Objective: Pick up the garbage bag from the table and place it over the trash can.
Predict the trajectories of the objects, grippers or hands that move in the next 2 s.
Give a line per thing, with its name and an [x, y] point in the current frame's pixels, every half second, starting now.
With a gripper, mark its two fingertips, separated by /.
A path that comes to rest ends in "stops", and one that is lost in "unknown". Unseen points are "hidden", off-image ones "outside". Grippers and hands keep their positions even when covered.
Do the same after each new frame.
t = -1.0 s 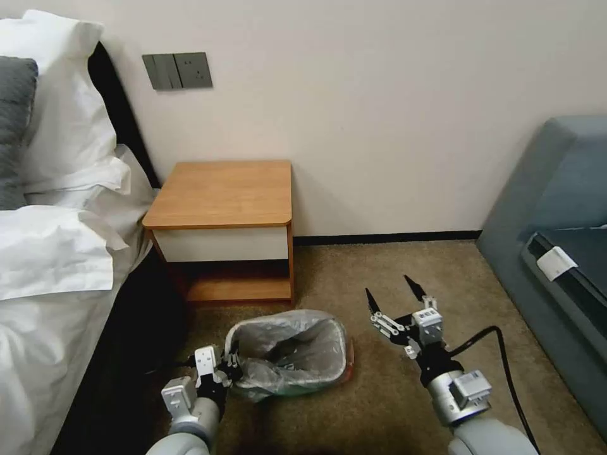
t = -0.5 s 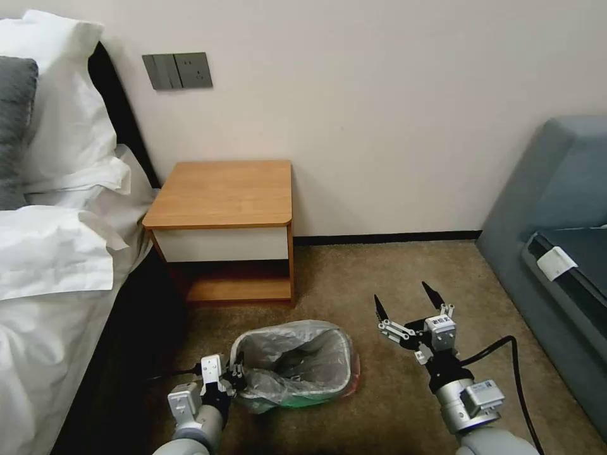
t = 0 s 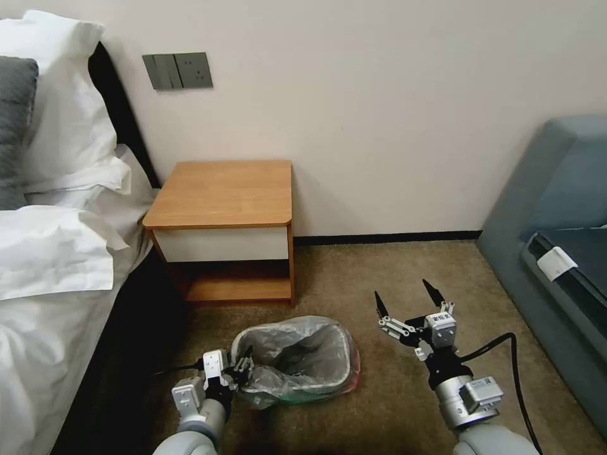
robot's left gripper: [233, 352]/[251, 348] [217, 345]/[255, 336] [169, 304]/[217, 302] [167, 324]/[219, 321] [169, 335]/[220, 332]
robot's right gripper: [425, 283]/[378, 294] [421, 282]/[374, 293] [431, 299]/[384, 308] [451, 315]/[401, 320] [454, 317]/[403, 321]

